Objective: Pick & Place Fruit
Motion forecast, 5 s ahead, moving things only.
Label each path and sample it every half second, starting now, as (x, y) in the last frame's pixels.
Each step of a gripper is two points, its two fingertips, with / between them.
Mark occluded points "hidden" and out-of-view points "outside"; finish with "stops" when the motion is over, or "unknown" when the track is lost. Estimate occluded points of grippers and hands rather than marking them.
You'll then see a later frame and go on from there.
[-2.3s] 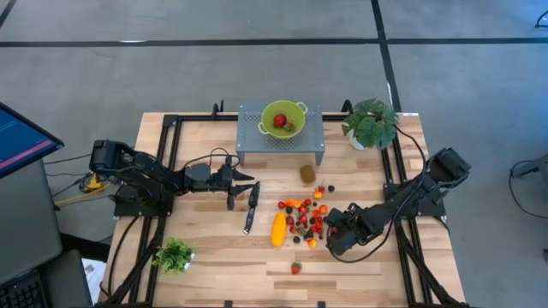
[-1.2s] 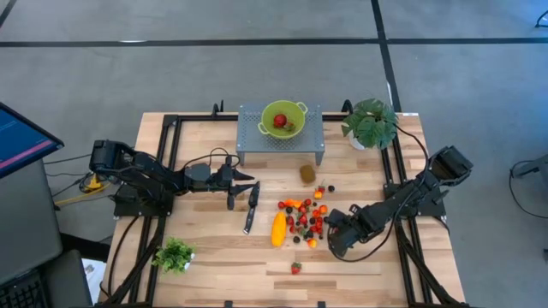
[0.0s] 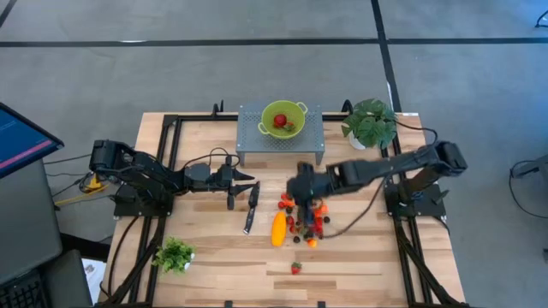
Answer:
red cherry tomato: (284, 196) (264, 187) (254, 181) (247, 182) stops
robot's right gripper: (288, 198)/(288, 194) (285, 161)/(285, 160) (304, 167)/(304, 167) (328, 176)/(328, 176) (349, 164)/(349, 164) (337, 180)/(337, 180) (324, 208)/(325, 206) (319, 212)/(322, 205) (319, 209)/(321, 205) (320, 207)/(322, 205) (322, 206)/(322, 206)

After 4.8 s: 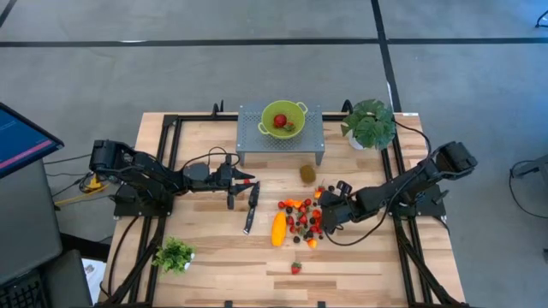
small orange fruit: hidden hidden (303, 189) (298, 162) (293, 134) (290, 120) (293, 124) stops
robot's right gripper: (322, 206)/(322, 206) (320, 205)/(320, 205) (300, 185)/(300, 185) (289, 148)/(289, 148) (296, 113)/(296, 113) (292, 110)/(292, 110) (293, 114)/(293, 114) (292, 116)/(294, 113) (299, 131)/(302, 126) (307, 187)/(308, 184) (328, 221)/(329, 218)

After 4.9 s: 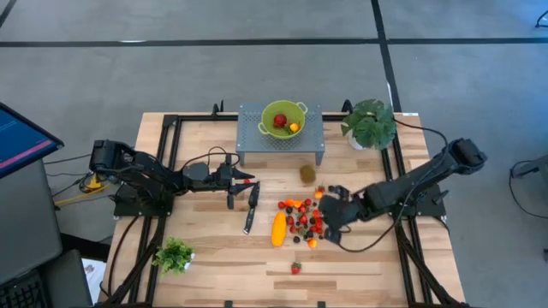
blackberry: hidden (326, 220) hidden hidden hidden hidden (294, 186) (284, 140) (284, 112) (285, 110) (286, 117)
robot's right gripper: (321, 219)/(322, 216) (336, 223)/(338, 220) (334, 223)/(338, 214) (335, 225)/(338, 217) (335, 223)/(335, 222) (333, 218)/(333, 218) (308, 195)/(308, 195) (289, 140)/(289, 140) (290, 114)/(290, 114) (290, 114)/(291, 113) (286, 120)/(288, 116)

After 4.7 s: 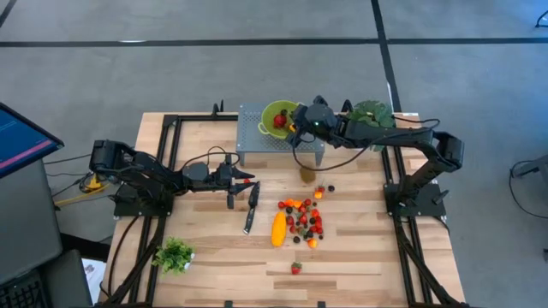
blackberry: (284, 112) (288, 121) stops
robot's right gripper: (289, 115)/(291, 113) (284, 130)/(287, 125) (309, 183)/(311, 178) (318, 215)/(320, 210) (327, 212)/(329, 208) (344, 206)/(346, 203) (334, 204)/(336, 201) (320, 213)/(322, 210) (316, 216)/(320, 211) (313, 212)/(318, 206) (315, 210)/(316, 207)

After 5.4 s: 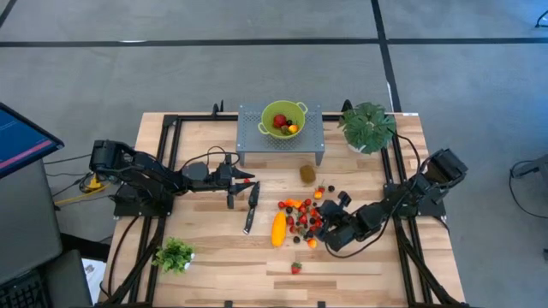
small red-orange fruit: (313, 213) (313, 215) (312, 215) (312, 215) (312, 215) (312, 215) (297, 201) (282, 166) (281, 129) (287, 123) (277, 130)
robot's right gripper: (315, 209)/(315, 209) (314, 214)/(317, 210) (312, 216)/(315, 212) (310, 212)/(312, 208) (311, 210)/(311, 209) (311, 210)/(311, 210) (298, 205)/(298, 204) (278, 163)/(278, 163) (281, 125)/(281, 125) (286, 119)/(286, 119) (284, 121)/(287, 117)

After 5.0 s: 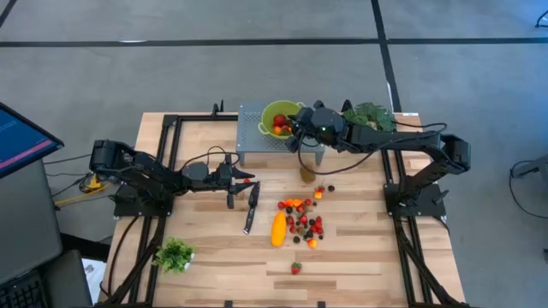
dark round berry: (331, 188) hidden hidden hidden hidden hidden hidden hidden hidden hidden (284, 135)
robot's right gripper: (284, 121)/(287, 117) (290, 158)/(292, 155) (315, 190)/(317, 186) (327, 193)/(329, 190) (324, 189)/(326, 186) (325, 190)/(327, 186) (328, 189)/(328, 189) (327, 191)/(327, 191) (312, 186)/(312, 186) (288, 162)/(288, 162) (286, 125)/(286, 125)

